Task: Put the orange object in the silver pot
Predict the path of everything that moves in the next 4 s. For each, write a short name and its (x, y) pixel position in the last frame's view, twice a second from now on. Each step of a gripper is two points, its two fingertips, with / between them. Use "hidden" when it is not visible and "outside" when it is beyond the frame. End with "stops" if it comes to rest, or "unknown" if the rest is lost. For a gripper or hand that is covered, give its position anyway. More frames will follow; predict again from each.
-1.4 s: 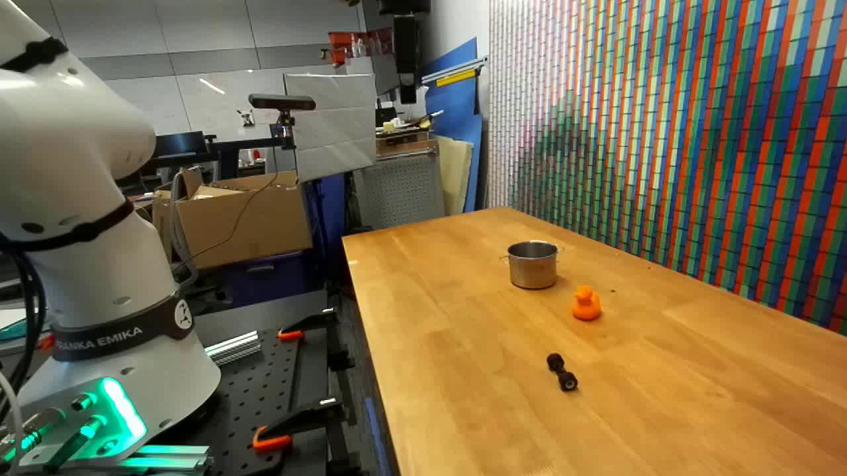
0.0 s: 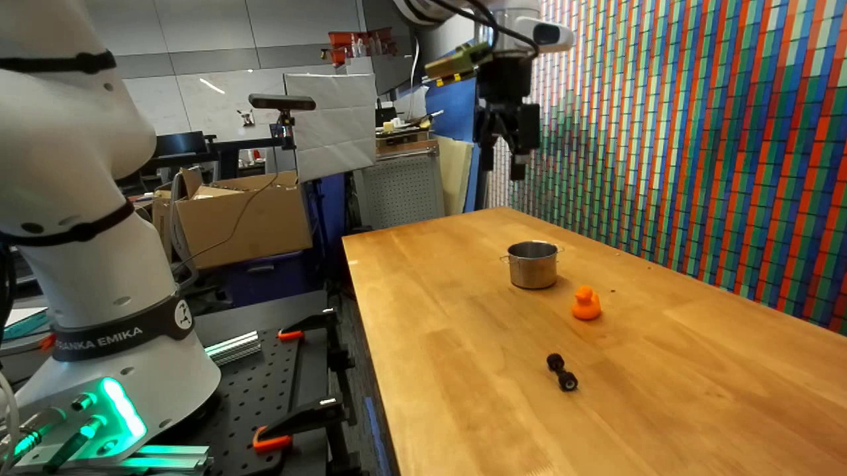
orange rubber duck: (586, 304) (586, 304) (586, 304) (586, 304) (583, 303) (573, 291) (551, 247) (530, 234) (521, 245)
gripper: (518, 180)/(489, 172) (576, 240)/(536, 226) (603, 283)/(556, 269) (603, 318)/(558, 302) (599, 319)/(578, 311) (589, 310)/(569, 301) (569, 252)/(552, 244) (536, 244)/(523, 236) (533, 246)/(516, 235)

